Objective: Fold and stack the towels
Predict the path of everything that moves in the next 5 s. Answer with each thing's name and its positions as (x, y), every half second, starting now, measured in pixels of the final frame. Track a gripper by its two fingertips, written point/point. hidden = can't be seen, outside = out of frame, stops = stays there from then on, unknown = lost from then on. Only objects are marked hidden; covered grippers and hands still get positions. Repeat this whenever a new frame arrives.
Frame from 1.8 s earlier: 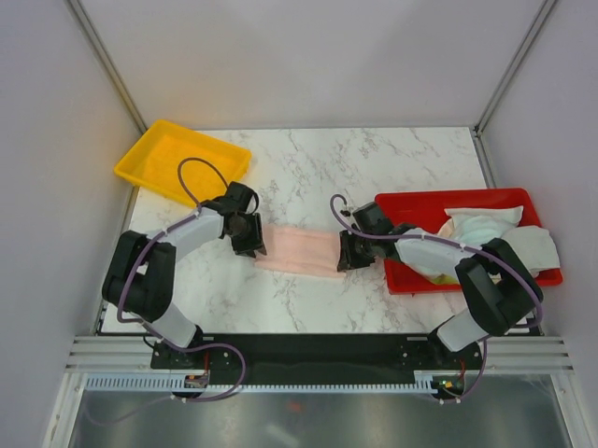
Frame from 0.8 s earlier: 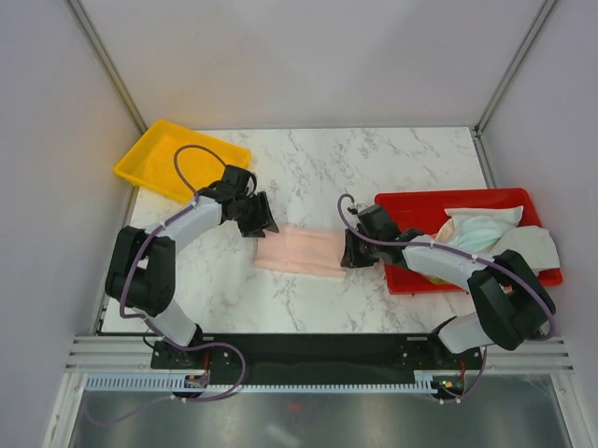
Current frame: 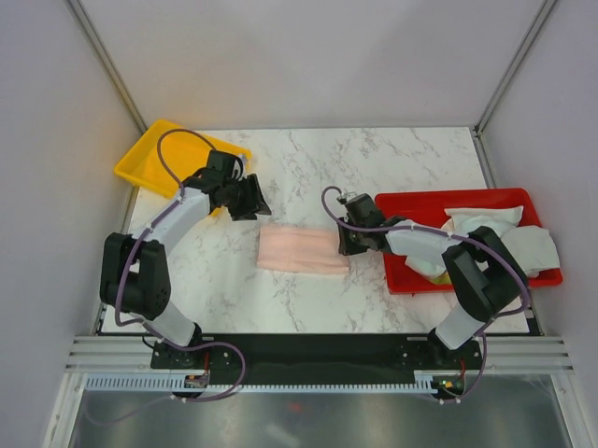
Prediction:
pink towel: (304, 250) (304, 250) (299, 246) (288, 236) (276, 226) (252, 201) (225, 179) (203, 171) (192, 170) stops
robot's left gripper: (257, 217)/(270, 213) (250, 246)/(268, 240) (257, 251)/(274, 246) (272, 250)/(272, 250) (256, 220)/(256, 220) (216, 175)/(216, 175) (194, 164)/(194, 164) (172, 154)/(172, 154) (159, 160)/(174, 162) (164, 124)/(193, 127) (287, 158)/(315, 162)
robot's right gripper: (341, 250)/(344, 249) (332, 234)/(346, 229) (336, 236)/(353, 230) (337, 236)/(354, 230) (340, 234)/(356, 228) (341, 235)/(357, 229) (339, 236)/(355, 230) (338, 233)/(354, 228) (337, 234)/(353, 229) (345, 219)/(363, 216) (462, 199)/(481, 212)

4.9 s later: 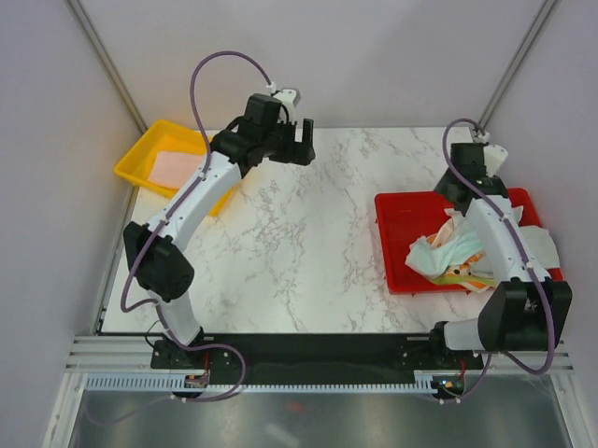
grey towel: (520, 252) (520, 252) (520, 252) (514, 240) (469, 168) (372, 230) (345, 230) (336, 227) (339, 223) (340, 221) (342, 218)
robot's left gripper: (285, 151)/(313, 155) (281, 194)/(307, 198) (289, 201)/(314, 206) (294, 207)/(319, 212) (282, 185)/(308, 187) (244, 187)/(268, 181) (244, 216)/(267, 211) (240, 217)/(262, 211) (213, 203)/(230, 188) (214, 204)/(230, 190) (228, 214)/(243, 201)
robot's right gripper: (447, 191)/(467, 203) (487, 229)/(502, 242) (495, 235)/(504, 243) (504, 241)/(506, 244) (484, 160)/(484, 160) (367, 208)/(367, 208) (306, 207)/(306, 207) (313, 200)/(321, 200) (285, 252)/(290, 244) (294, 254)/(299, 248) (305, 225)/(305, 225)

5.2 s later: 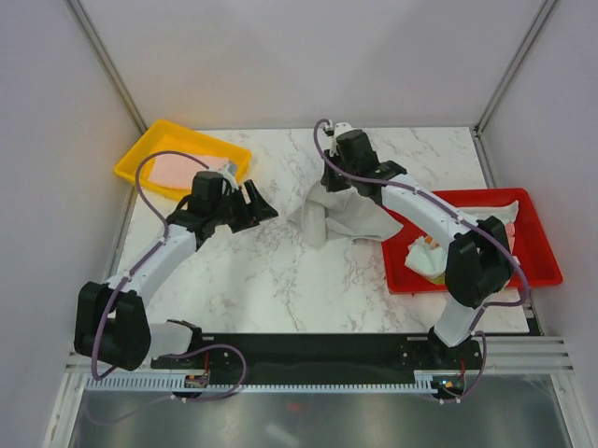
grey towel: (343, 216) (347, 215) (347, 216) (331, 204) (299, 229) (278, 247) (284, 247) (290, 247) stops
robot's left gripper: (259, 221)/(276, 213) (297, 235)/(314, 233) (310, 232)/(310, 232) (290, 166)/(290, 166) (268, 186)/(268, 186) (304, 188)/(304, 188) (307, 197)/(307, 197) (307, 194)/(307, 194) stops
robot's right gripper: (322, 182)/(322, 182) (337, 180)/(337, 180) (338, 186)/(338, 186) (355, 150)/(355, 150) (397, 151)/(397, 151) (333, 183)/(342, 179) (315, 225)/(327, 222) (334, 210)/(348, 206) (333, 218)/(344, 213) (335, 226)/(344, 221) (343, 227)/(343, 227)

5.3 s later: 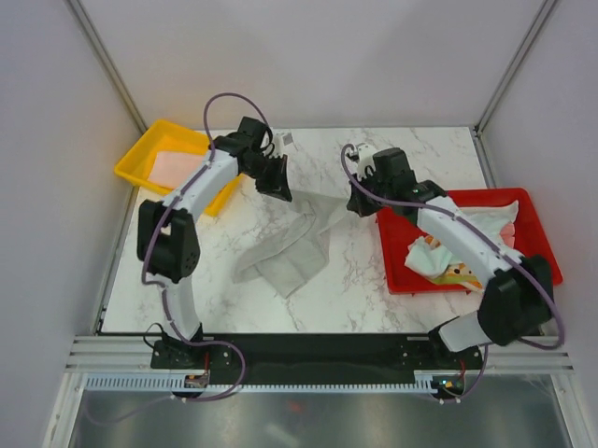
grey towel: (293, 243) (319, 244) (318, 224) (318, 197) (317, 199) (317, 210) (317, 213) (318, 216) stops
robot's left gripper: (292, 200)/(292, 200) (288, 204)/(288, 204) (278, 169)/(278, 169) (290, 129)/(290, 129) (284, 146)/(284, 146) (281, 178)/(281, 178) (283, 197)/(283, 197) (283, 217)/(283, 217) (269, 219)/(276, 225) (270, 225)/(282, 225) (275, 236)/(282, 235)
robot's right gripper: (349, 207)/(349, 207) (375, 209)/(375, 209) (352, 150)/(352, 150) (356, 135)/(356, 135) (350, 140)/(350, 140) (349, 182)/(349, 182) (353, 195)/(353, 195) (353, 216)/(353, 216) (352, 231)/(355, 230) (346, 231)/(351, 230) (352, 234)/(356, 234)

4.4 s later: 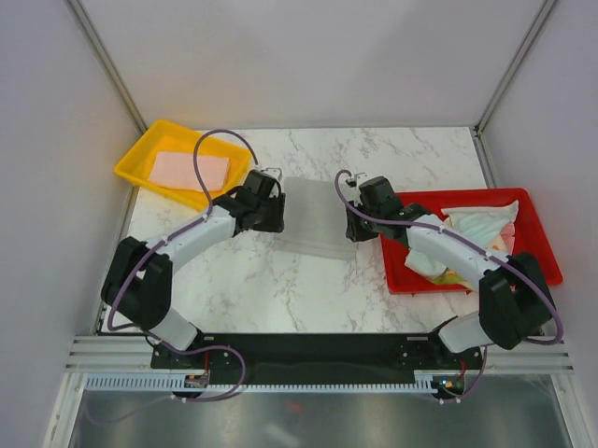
robot's left gripper: (270, 225)/(283, 226) (274, 236)/(283, 235) (275, 240)/(275, 240) (264, 250)/(273, 248) (265, 249)/(273, 247) (268, 248)/(276, 246) (268, 246)/(275, 244) (271, 246)/(271, 246) (271, 238)/(271, 238) (271, 243)/(277, 241) (271, 245)/(278, 243)
robot's right gripper: (348, 234)/(352, 233) (351, 235)/(355, 235) (356, 238)/(361, 237) (347, 241)/(353, 242) stops

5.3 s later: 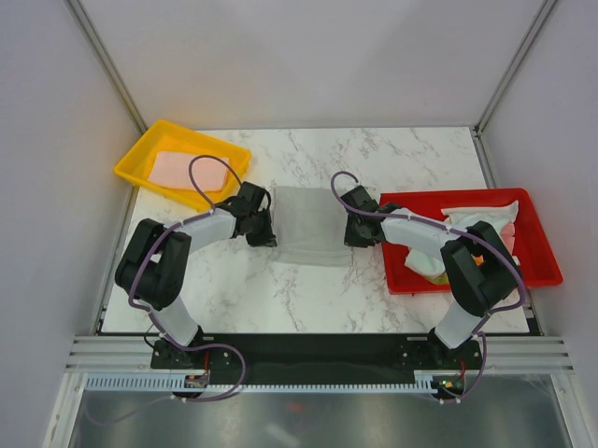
grey towel: (311, 226) (311, 226) (312, 226) (312, 227) (314, 232) (310, 232) (307, 233) (305, 234) (303, 234) stops
robot's left gripper: (275, 244)/(275, 244) (275, 242)/(275, 242) (276, 240)/(276, 240) (275, 238)/(275, 238) (275, 255)/(275, 255) (271, 242)/(271, 242) (265, 249)/(265, 249) (262, 241)/(262, 241) (259, 246)/(259, 246) stops
robot's right gripper: (351, 244)/(351, 244) (350, 244)/(351, 244) (351, 244)/(351, 244) (351, 237)/(351, 237) (353, 258)/(353, 258) (346, 255)/(346, 255) (341, 266)/(341, 266) (327, 267)/(327, 267) (330, 273)/(330, 273) (317, 271)/(317, 271) (324, 280)/(324, 280)

